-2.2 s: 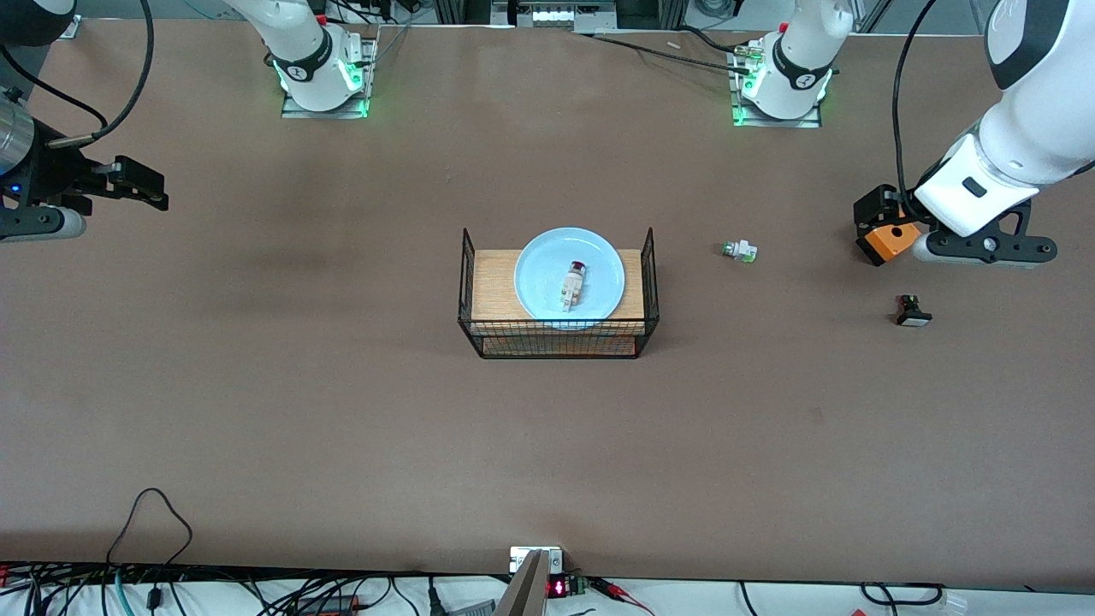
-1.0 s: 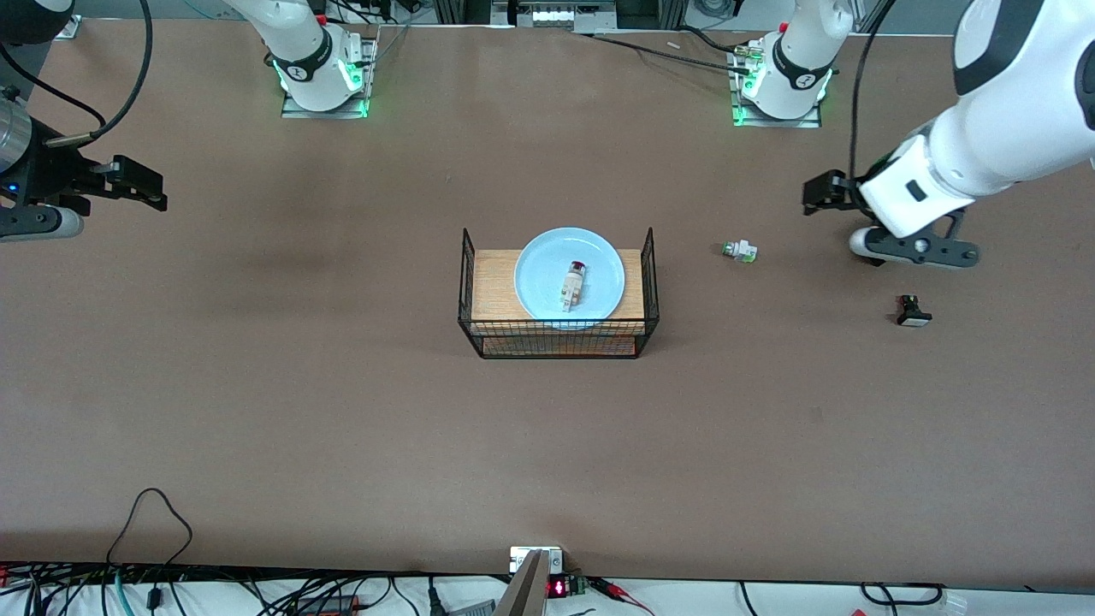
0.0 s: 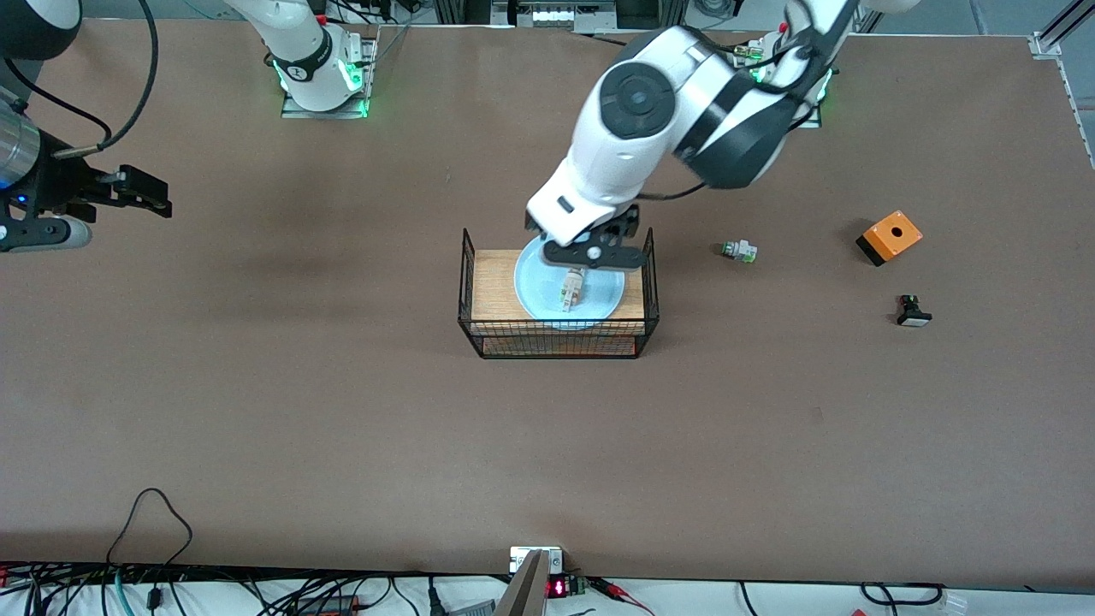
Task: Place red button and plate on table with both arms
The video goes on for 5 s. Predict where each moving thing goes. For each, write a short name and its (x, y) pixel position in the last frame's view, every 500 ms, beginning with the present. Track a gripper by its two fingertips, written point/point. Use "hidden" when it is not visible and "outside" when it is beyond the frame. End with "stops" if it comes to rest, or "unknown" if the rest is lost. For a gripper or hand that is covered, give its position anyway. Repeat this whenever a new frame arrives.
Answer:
red button with white body: (571, 284) hidden hidden hidden hidden (816, 322) hidden (804, 341) stops
robot's left gripper: (546, 233)/(603, 238) (529, 281)/(579, 289) (539, 284)/(573, 293) (567, 262)/(586, 266) (716, 264)/(738, 267) (818, 313)/(836, 317) (793, 341)/(809, 346) (801, 328)/(841, 340) (861, 291)/(923, 305) (893, 260)/(961, 260) (885, 250)/(951, 251)
robot's right gripper: (96, 215)/(165, 211) (99, 222)/(168, 218) (104, 224)/(172, 222) (120, 228)/(188, 226) (130, 227)/(198, 226) (195, 213)/(261, 224) (223, 208)/(287, 226) (258, 201)/(318, 226) (371, 194)/(412, 238) (430, 201)/(464, 247) (452, 203)/(487, 247)

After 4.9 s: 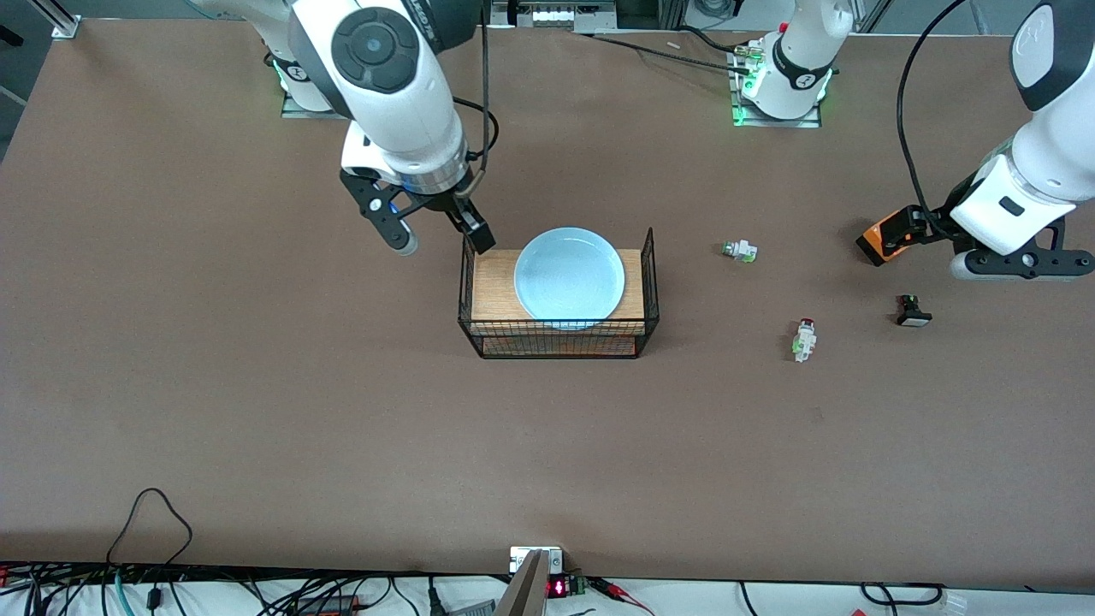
light blue plate: (570, 277) (570, 277) (570, 277) (570, 277) (570, 277) (576, 278) (578, 278) (569, 268) (558, 248) (543, 220) (486, 196)
robot's right gripper: (443, 200)/(478, 245) (461, 224)/(493, 268) (482, 249)/(516, 289) (512, 236)/(550, 270) (511, 246)/(545, 276) (518, 255)/(537, 271) (538, 251)/(540, 253) (526, 234)/(528, 236) (521, 208)/(523, 210) (504, 170)/(505, 172) (447, 150)/(448, 152)

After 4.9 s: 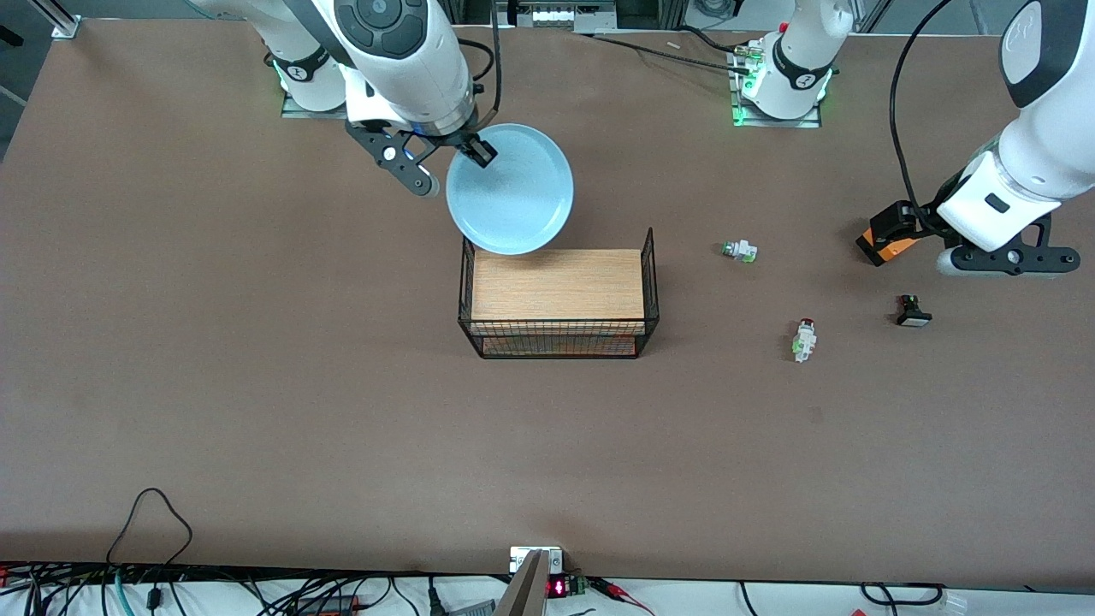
light blue plate: (510, 188) (415, 219) (353, 249) (320, 288) (288, 322) (291, 342) (299, 356) (305, 364) stops
robot's right gripper: (464, 147)/(466, 148) (358, 193)/(360, 194) (259, 235)/(261, 236) (263, 285)/(265, 285) (228, 322)/(230, 322) (239, 345)/(241, 345) (245, 361)/(247, 361) (250, 369)/(260, 368) (232, 381)/(265, 378) (196, 376)/(242, 370) (166, 360)/(214, 347)

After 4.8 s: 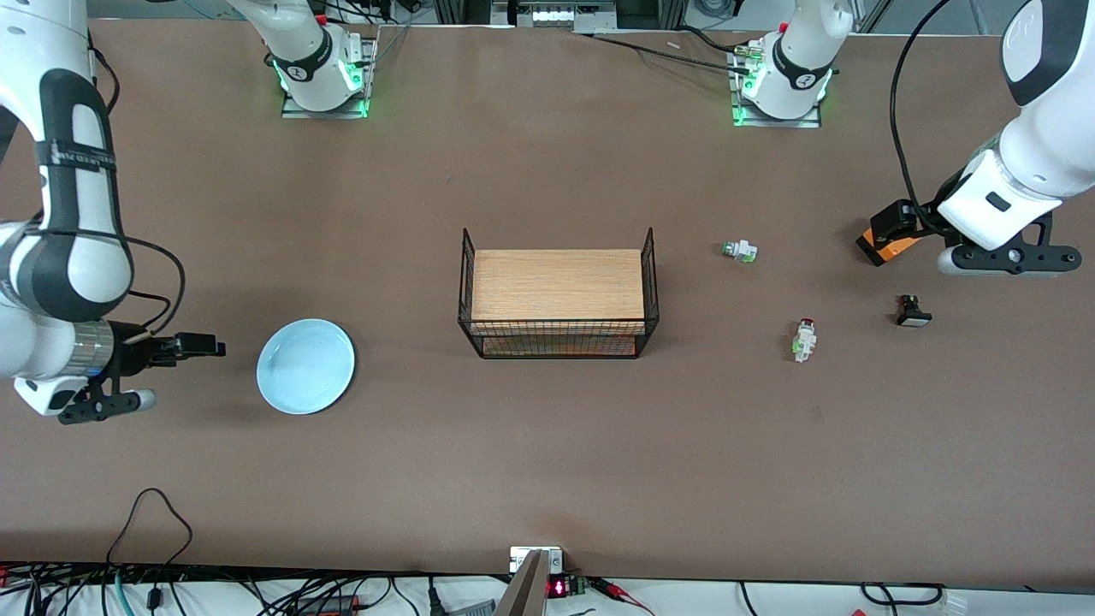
robot's right gripper: (174, 360)/(220, 350) (160, 357)/(216, 335) (136, 331)/(197, 307) (118, 274)/(184, 257) (102, 201)/(169, 187) (128, 206)/(188, 196) (123, 190)/(187, 178) (113, 170)/(177, 159) (83, 196)/(153, 185) (84, 207)/(153, 197) (94, 172)/(161, 168)

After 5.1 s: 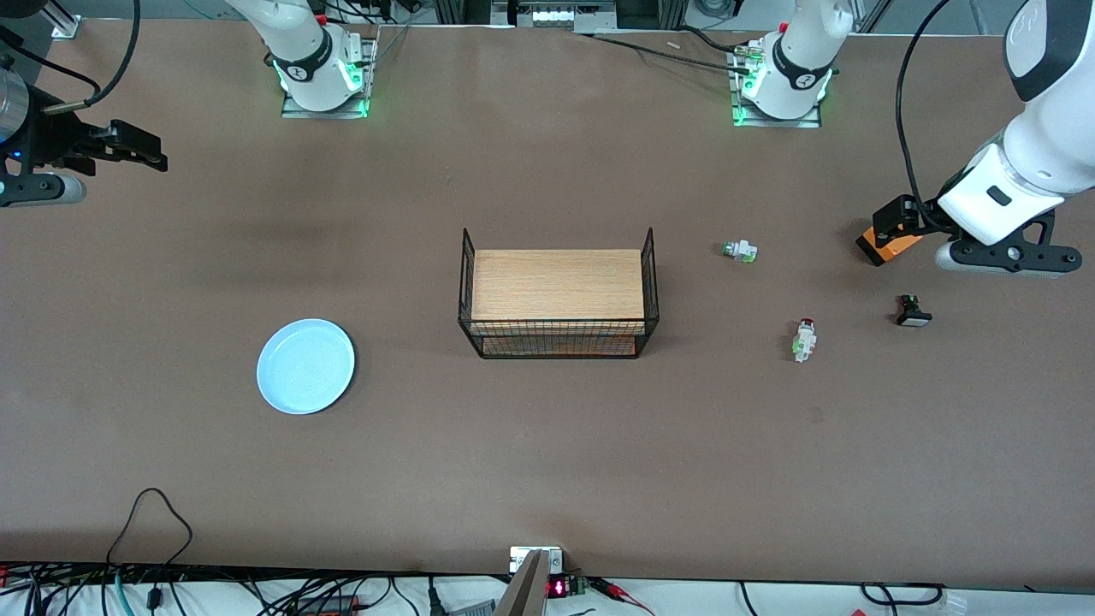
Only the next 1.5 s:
robot's right gripper: (96, 169)/(162, 165) (85, 192)/(153, 189) (77, 196)/(147, 194) (76, 195)/(146, 194)

